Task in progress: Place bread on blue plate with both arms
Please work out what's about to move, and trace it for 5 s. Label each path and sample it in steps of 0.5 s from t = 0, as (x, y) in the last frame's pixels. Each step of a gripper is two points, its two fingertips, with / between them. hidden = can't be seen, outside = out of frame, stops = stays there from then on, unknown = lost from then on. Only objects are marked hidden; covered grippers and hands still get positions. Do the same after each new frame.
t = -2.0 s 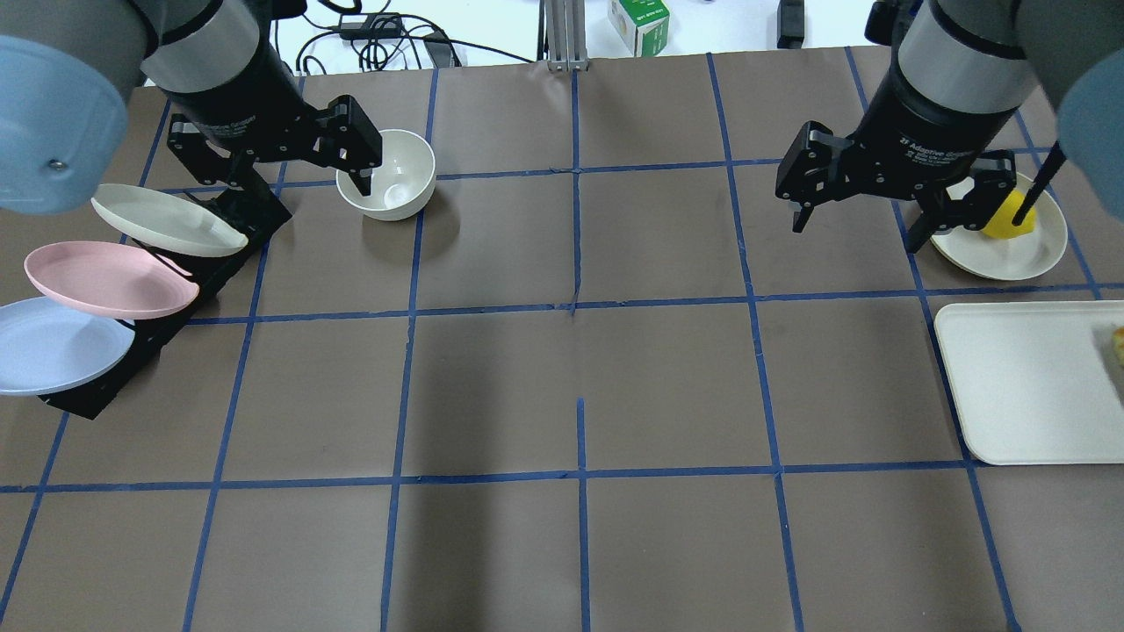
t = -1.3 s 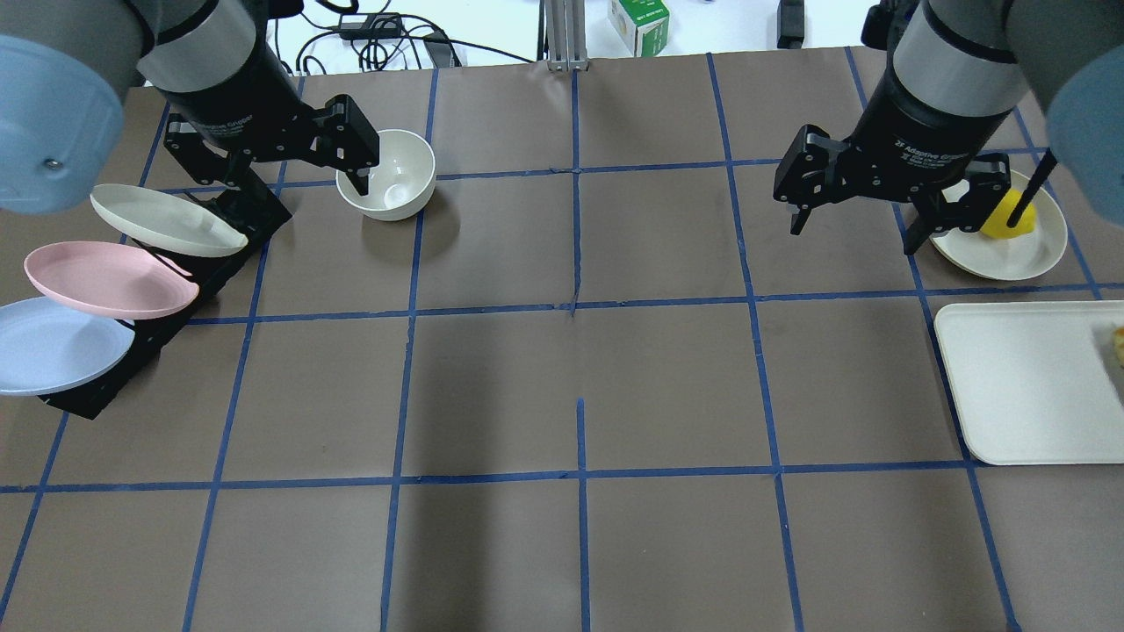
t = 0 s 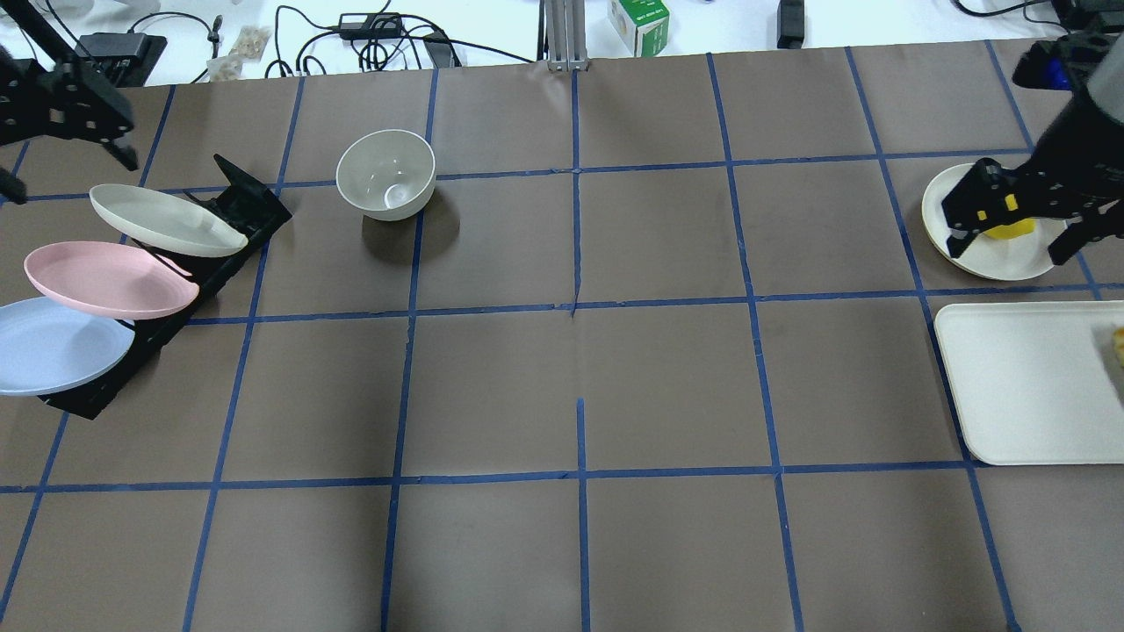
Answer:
blue plate: (49, 346) (49, 346) (49, 346) (49, 346) (49, 346) (42, 341) (32, 336) (0, 320) hidden (34, 279) (268, 245)
striped bread roll: (1121, 346) (1121, 346) hidden hidden hidden hidden hidden (1121, 311) (1088, 300) (1003, 267) (959, 262)
robot's left gripper: (28, 199)/(129, 168) outside outside outside outside outside outside outside outside outside (190, 255)/(190, 255)
robot's right gripper: (953, 252)/(1049, 258) (1090, 276)/outside outside outside (1122, 350)/outside outside outside outside (1083, 277)/(1093, 277) (994, 237)/(1004, 238) (947, 233)/(958, 234)

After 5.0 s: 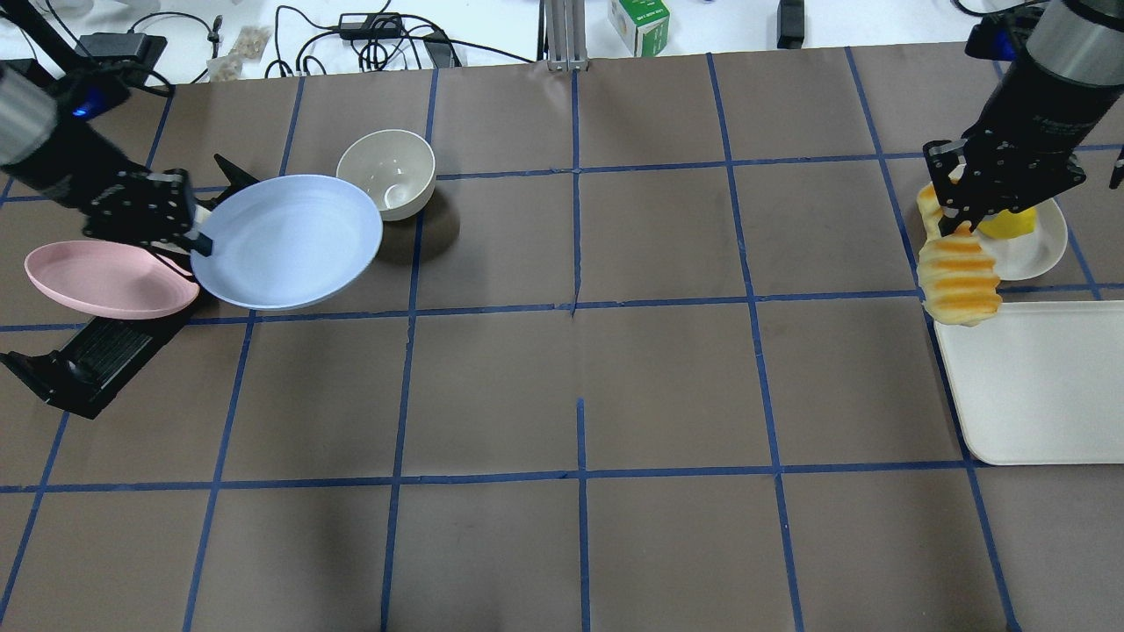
blue plate: (286, 242) (443, 259) (542, 278) (575, 291) stops
striped bread roll: (955, 262) (904, 258) (833, 258) (758, 262) (686, 269) (629, 279) (596, 289) (575, 296) (582, 292) stops
robot's left gripper: (208, 256)/(208, 256) (388, 274)/(388, 274) (487, 287)/(487, 287) (517, 302)/(517, 302) (475, 275)/(509, 266) (384, 240)/(451, 227) (339, 228)/(418, 216) (315, 233)/(401, 223) (309, 226)/(397, 227) (311, 206)/(398, 208) (306, 204)/(394, 206)
robot's right gripper: (946, 233)/(956, 234) (902, 230)/(912, 232) (818, 227)/(827, 228) (751, 234)/(760, 235) (681, 236)/(689, 237) (610, 255)/(618, 256) (574, 266)/(582, 267) (571, 274)/(581, 275) (548, 265)/(606, 272) (600, 206)/(666, 217) (713, 165)/(795, 181)

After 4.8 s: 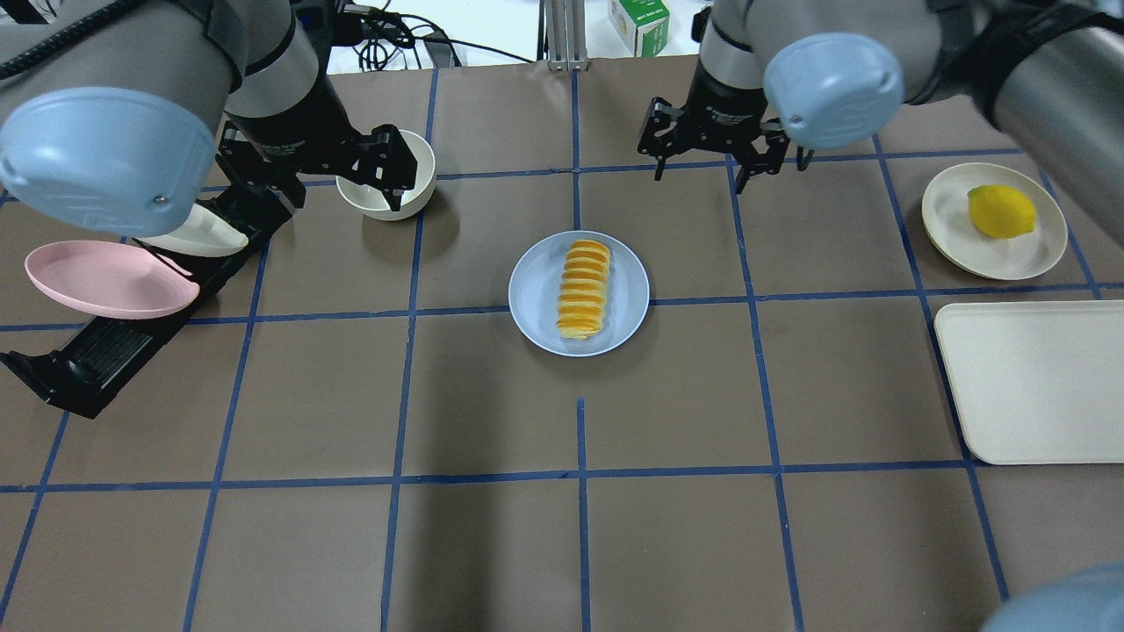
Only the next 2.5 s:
robot's right gripper: (661, 178)/(734, 191) (755, 170)/(845, 184) (775, 201)/(871, 212) (777, 211)/(873, 222) stops

